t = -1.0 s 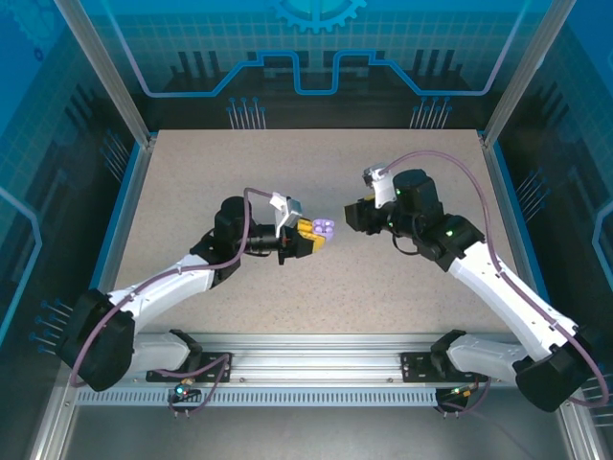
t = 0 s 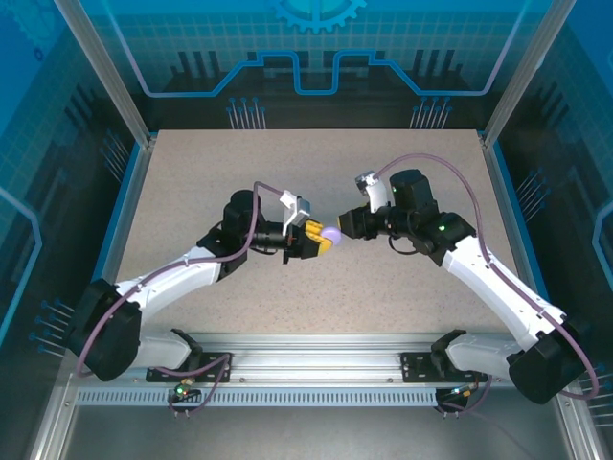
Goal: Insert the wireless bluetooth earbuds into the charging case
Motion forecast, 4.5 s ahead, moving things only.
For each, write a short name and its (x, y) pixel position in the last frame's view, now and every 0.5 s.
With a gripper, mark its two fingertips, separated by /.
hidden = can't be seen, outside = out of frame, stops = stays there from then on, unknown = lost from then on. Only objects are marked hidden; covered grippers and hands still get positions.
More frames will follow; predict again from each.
purple earbud charging case: (329, 237) (327, 225) (319, 232) (316, 241) stops
robot's left gripper: (330, 237)/(331, 242) (322, 224)/(325, 225) (318, 240)/(323, 239) (313, 248)/(318, 247) (302, 246)/(322, 245) (271, 218)/(296, 221) (221, 209)/(251, 211) (202, 212)/(231, 213) (208, 221)/(239, 223) (206, 217)/(237, 218)
robot's right gripper: (338, 220)/(348, 215) (358, 221)/(372, 217) (363, 221)/(378, 218) (364, 221)/(379, 218) (365, 224)/(381, 221) (393, 225)/(412, 224) (413, 223)/(433, 223) (405, 216)/(426, 214) (399, 215)/(422, 212) (395, 213)/(427, 208)

